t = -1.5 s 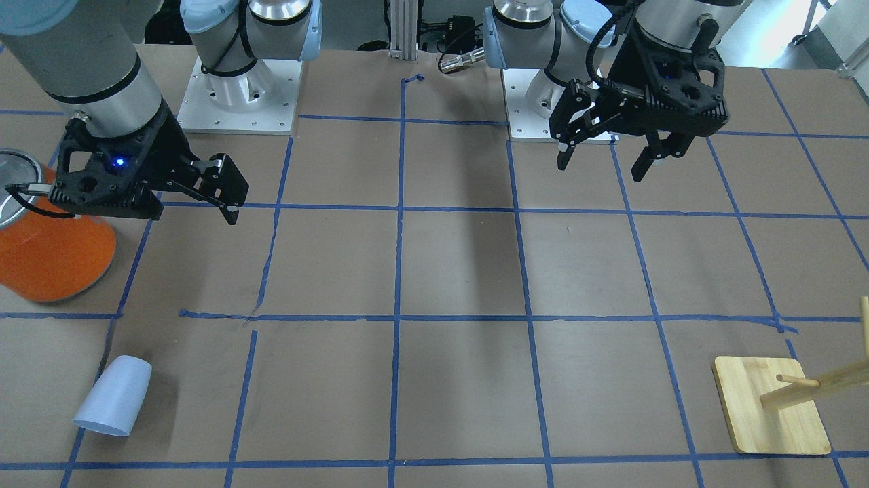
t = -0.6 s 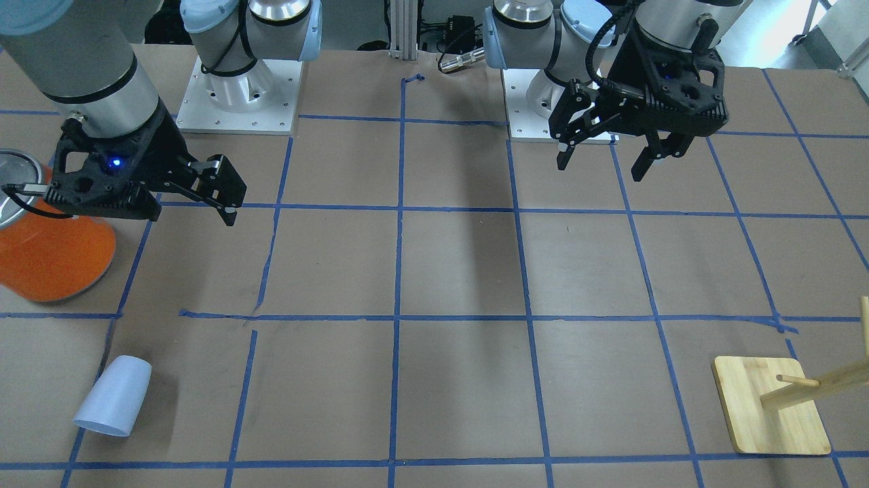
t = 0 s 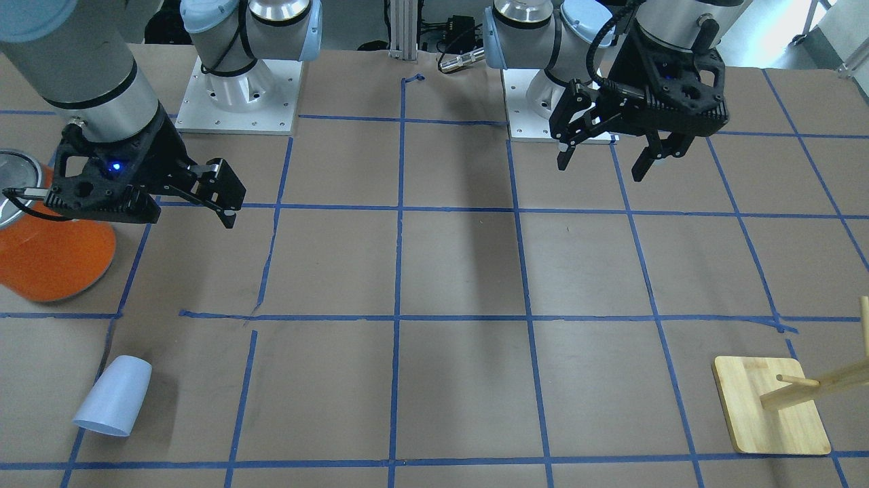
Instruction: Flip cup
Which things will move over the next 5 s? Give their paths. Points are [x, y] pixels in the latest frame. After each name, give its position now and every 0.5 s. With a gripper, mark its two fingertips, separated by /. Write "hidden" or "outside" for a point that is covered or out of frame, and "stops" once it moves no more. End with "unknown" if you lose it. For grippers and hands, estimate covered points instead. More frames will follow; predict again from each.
light blue cup: [114, 396] [114, 396] [114, 396] [114, 396] [113, 399] [112, 402] [159, 411] [222, 421] [313, 409] [392, 384] [427, 366]
robot's left gripper: [631, 178]/[563, 168] [632, 178]/[564, 168] [650, 175]/[580, 168] stops
robot's right gripper: [230, 223]/[160, 218] [202, 242]/[134, 232] [155, 304]/[96, 287] [159, 365]/[105, 348] [147, 390]/[97, 372] [144, 400]/[99, 384] [138, 407]/[93, 398] [211, 407]/[159, 413] [328, 386]/[283, 410] [408, 354]/[387, 390] [438, 344]/[432, 381]

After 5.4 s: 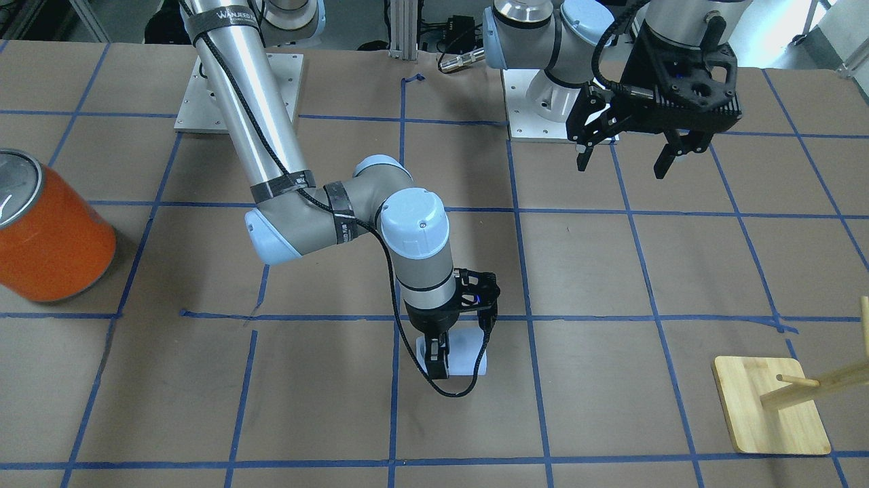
robot's left gripper: [653, 175]/[583, 169] [653, 175]/[582, 169] [651, 176]/[581, 169] [654, 171]/[584, 165] [632, 194]/[569, 182] [575, 248]/[532, 230] [523, 299]/[493, 284] [496, 319]/[474, 307] [477, 330]/[459, 319] [462, 334]/[445, 324] [453, 334]/[444, 330]
robot's right gripper: [444, 337]/[442, 374] [444, 330]/[444, 366] [444, 321]/[443, 365] [434, 320]/[418, 366] [360, 307]/[308, 341] [256, 288]/[187, 297] [181, 259]/[111, 253] [182, 216]/[110, 208] [245, 200]/[176, 198] [264, 192]/[200, 188] [250, 189]/[183, 184]

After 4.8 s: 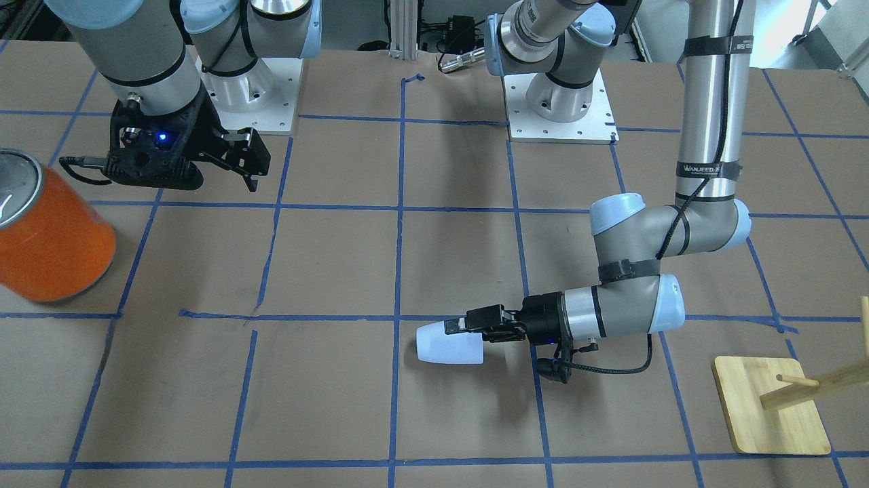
light blue cup: [451, 342] [452, 342] [476, 348] [546, 367] [606, 383] [612, 382] [617, 381] stops
robot's left gripper: [458, 335]/[443, 327] [448, 332]/[447, 332] [464, 339]/[463, 339] [536, 363]/[533, 363] [592, 374]/[589, 373] [601, 365]/[599, 364] [627, 367]/[593, 359] [640, 306]/[574, 295] [638, 200]/[568, 192] [648, 169]/[575, 161] [657, 163]/[583, 156]
robot's right gripper: [253, 186]/[186, 181] [248, 191]/[179, 186] [245, 201]/[175, 195] [242, 202]/[172, 197] [241, 203]/[171, 198] [240, 204]/[169, 198] [240, 204]/[169, 198] [239, 204]/[168, 198] [239, 204]/[168, 198] [239, 205]/[168, 199] [230, 207]/[160, 201]

